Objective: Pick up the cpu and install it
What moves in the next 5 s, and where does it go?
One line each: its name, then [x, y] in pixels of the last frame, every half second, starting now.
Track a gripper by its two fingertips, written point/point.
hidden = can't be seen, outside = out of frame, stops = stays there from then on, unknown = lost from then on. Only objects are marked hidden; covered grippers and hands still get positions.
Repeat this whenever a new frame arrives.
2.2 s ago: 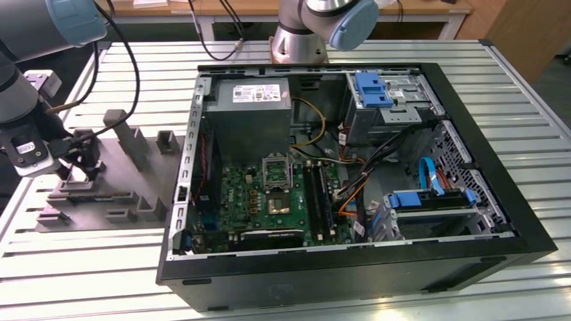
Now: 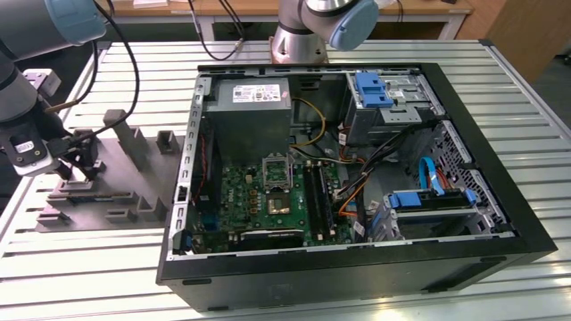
square silver CPU chip: [80, 176] [80, 176] [79, 174] [76, 172] [74, 170] [73, 168] [72, 168] stops
gripper: [96, 183]/[74, 184] [95, 183]/[75, 185] [95, 183]/[74, 184] [93, 181]/[72, 182] [91, 179]/[70, 180] [89, 177]/[68, 178] [89, 177]/[68, 178] stops

